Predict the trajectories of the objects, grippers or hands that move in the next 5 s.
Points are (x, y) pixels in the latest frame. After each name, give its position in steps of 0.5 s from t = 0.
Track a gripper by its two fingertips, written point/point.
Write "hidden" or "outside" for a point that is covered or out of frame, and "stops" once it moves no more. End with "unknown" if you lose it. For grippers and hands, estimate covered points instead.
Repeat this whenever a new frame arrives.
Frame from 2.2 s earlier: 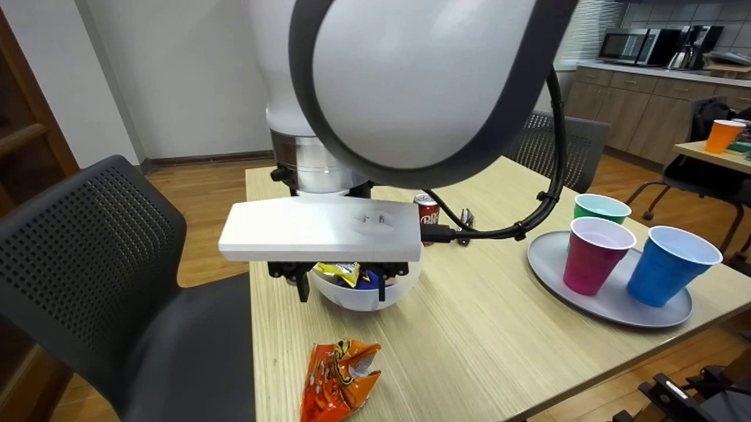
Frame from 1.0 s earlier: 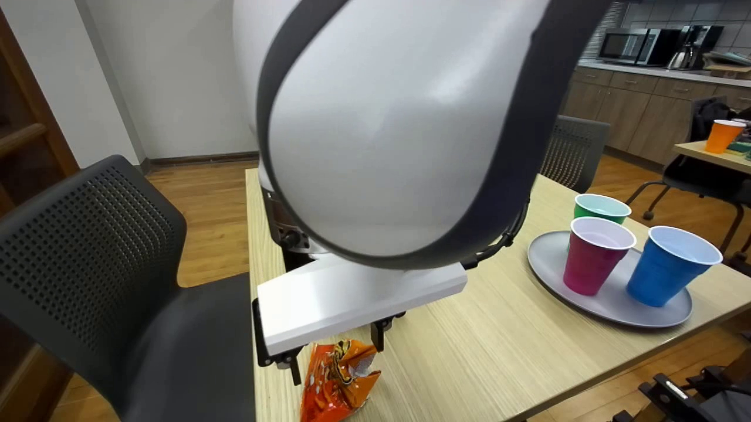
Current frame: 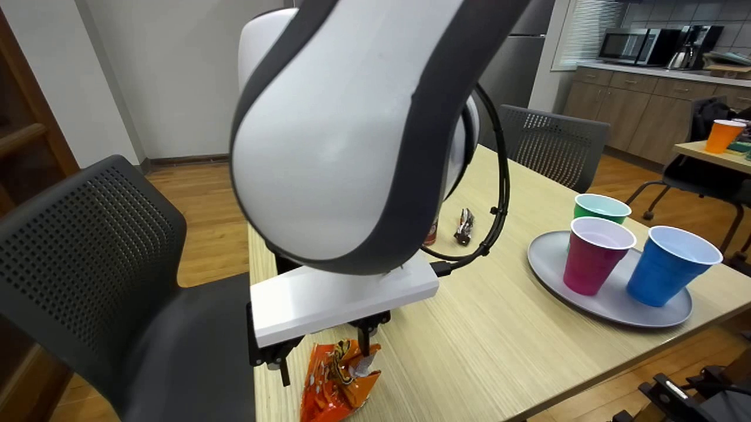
orange chip bag: (336, 382) (331, 383) (321, 386) (321, 381) (314, 371) (308, 352) (307, 314) (320, 279) (344, 257) (367, 248) (384, 243)
gripper: (360, 350)/(289, 379) (352, 352)/(284, 380) (334, 363)/(306, 374) (321, 368)/(321, 368) (316, 363)/(316, 363) (303, 335)/(302, 335) (300, 296)/(299, 297) (318, 261)/(318, 261) (345, 239)/(345, 239) (369, 233)/(369, 233) (386, 228)/(386, 228)

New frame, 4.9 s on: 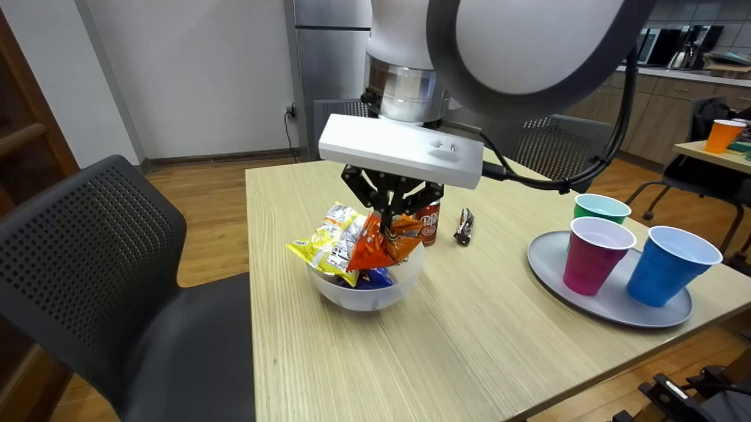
orange chip bag: (383, 243) (394, 249) (401, 252) (400, 251) (398, 250) (397, 251) (396, 252) (401, 252) stops
gripper: (384, 229)/(384, 229) (398, 230)/(397, 230) (402, 241)/(401, 241) (396, 237)/(396, 237) (393, 236)/(392, 236) (391, 239)/(390, 239) (389, 240)/(388, 240) (400, 240)/(374, 234) (410, 234)/(359, 223) (404, 223)/(352, 211) (401, 207)/(347, 192)

